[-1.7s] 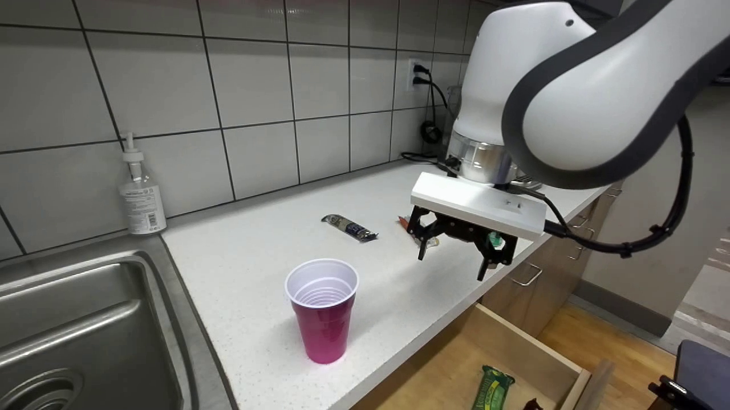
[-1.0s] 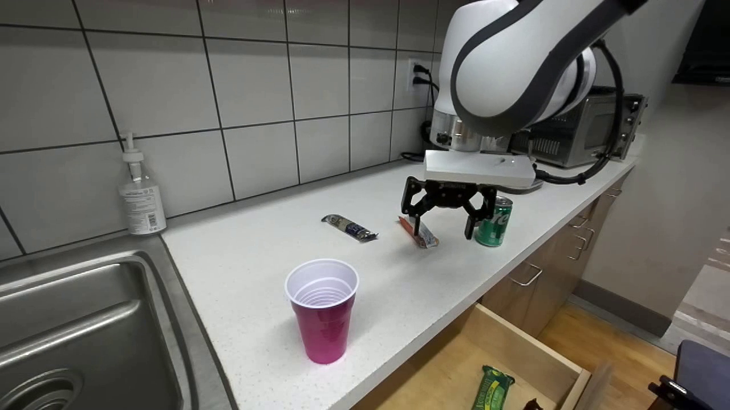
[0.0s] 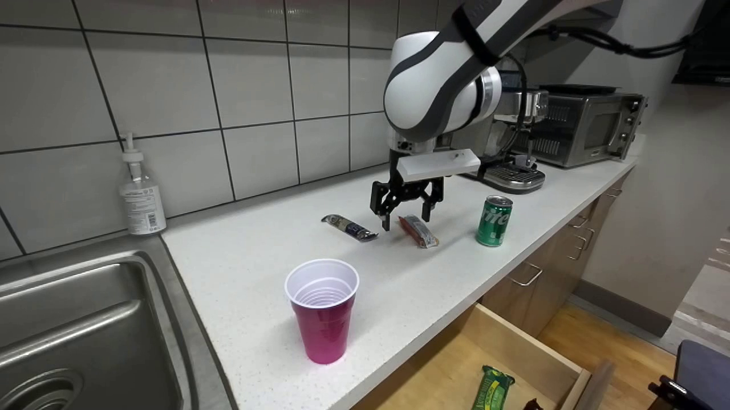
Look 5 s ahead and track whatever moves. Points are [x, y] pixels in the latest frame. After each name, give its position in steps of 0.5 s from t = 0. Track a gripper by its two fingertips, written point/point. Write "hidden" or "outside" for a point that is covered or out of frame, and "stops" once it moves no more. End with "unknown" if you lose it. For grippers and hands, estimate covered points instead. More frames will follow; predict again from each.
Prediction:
gripper: [424, 220]/[389, 229] [407, 217]/[373, 229] [399, 218]/[367, 230] [395, 219]/[364, 232] [395, 223]/[364, 236] [393, 226]/[364, 240] [389, 227]/[361, 240] [385, 226]/[357, 240] [383, 228]/[355, 241] [375, 232]/[356, 241] [369, 234]/[358, 239]

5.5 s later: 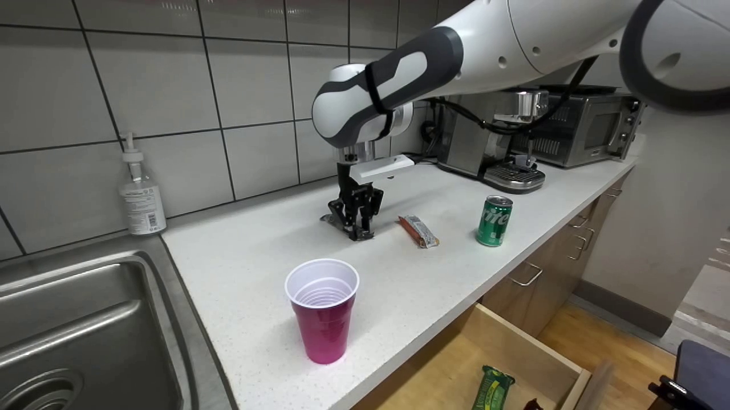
dark blue nut bar: [347, 227] [347, 219] [363, 224] [395, 244] [422, 265] [444, 295] [470, 327] [493, 360] [513, 395] hidden hidden
gripper: [366, 234]/[355, 239] [367, 226]/[357, 230] [384, 230]/[374, 236] [420, 249]/[412, 257] [453, 271]/[444, 281] [479, 306]/[466, 317] [500, 347]/[480, 357] [527, 384]/[501, 388] [543, 407]/[514, 406] outside outside

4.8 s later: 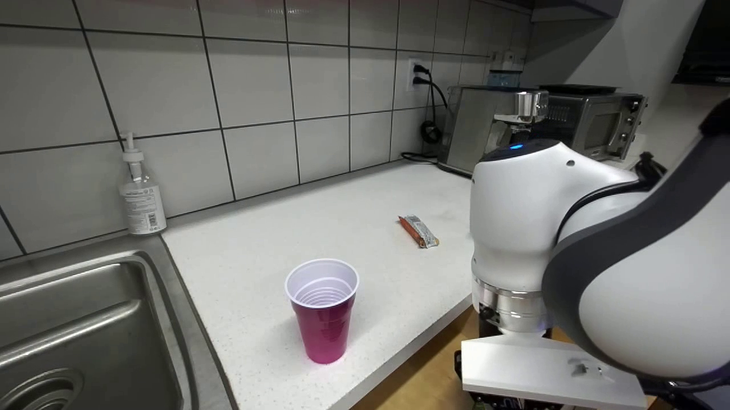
gripper: outside outside [511, 406]/[446, 400] [517, 398]/[450, 393] [535, 368]/[468, 370] [526, 313]/[466, 317] [508, 268]/[456, 273] [488, 243]/[443, 249] [468, 230]/[428, 237] [453, 224]/[416, 231] [449, 223]/[413, 230]

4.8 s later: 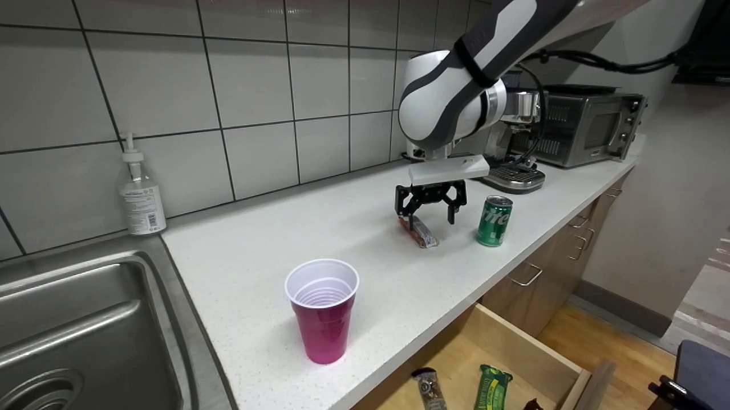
orange and white snack bar: [419, 231] [419, 231] [424, 231] [425, 230] [420, 224] [420, 230] [431, 249] [454, 282] [483, 328] [512, 380] hidden
gripper: [450, 222]/[413, 230] [447, 223]/[412, 231] [436, 228]/[415, 232] [432, 229]/[416, 232] [426, 222]/[410, 225] [423, 222]/[406, 226] [436, 246]/[417, 251] [459, 276]/[437, 281] [493, 325]/[466, 330] [523, 373]/[493, 378] [526, 399]/[495, 403]

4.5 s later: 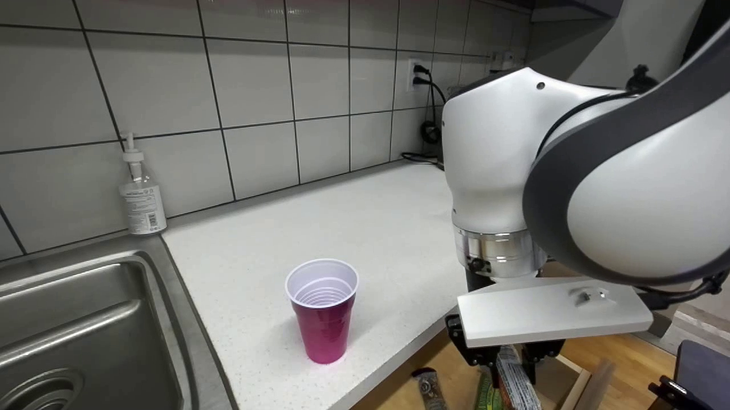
orange and white snack bar: [514, 384] hidden hidden hidden [459, 408] hidden hidden hidden hidden hidden hidden
gripper: [525, 375]/[494, 380] [525, 401]/[494, 405] outside outside outside [491, 404]/outside [518, 405]/outside [548, 397]/outside [583, 389]/outside [620, 408]/outside outside

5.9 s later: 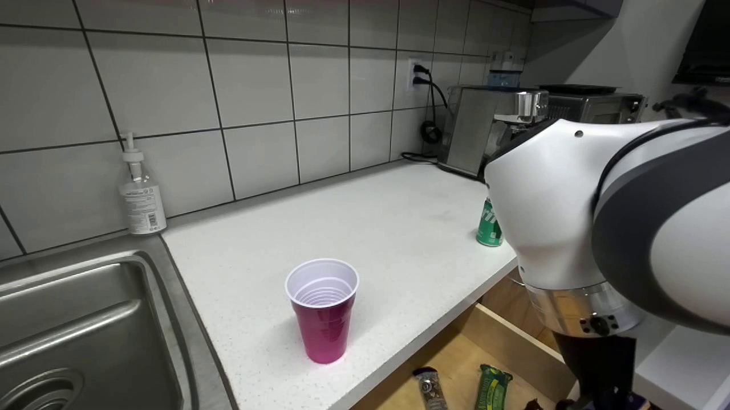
dark blue nut bar: [433, 400] [433, 400] [433, 400] [430, 398] [424, 395] [418, 392] [407, 386] [398, 381] hidden hidden hidden
orange and white snack bar: hidden hidden hidden hidden hidden [457, 408] [445, 405] [430, 399] hidden hidden hidden
wooden drawer: [485, 376] [485, 376] [485, 376] [479, 374] [470, 372] [462, 370] [447, 367] [433, 367] [424, 369] [417, 373] [409, 378]
green granola bar: [492, 394] [492, 394] [492, 394] [486, 391] [477, 385] [468, 380] [454, 371] [442, 365] hidden hidden hidden
dark brown candy bar: [532, 407] [532, 407] [532, 407] [525, 405] [513, 403] [502, 401] [483, 393] [466, 386] hidden hidden hidden
gripper: outside outside outside outside outside outside [562, 407]/outside [541, 395]/outside [526, 384]/outside [504, 367]/[471, 401] [481, 350]/[450, 382]

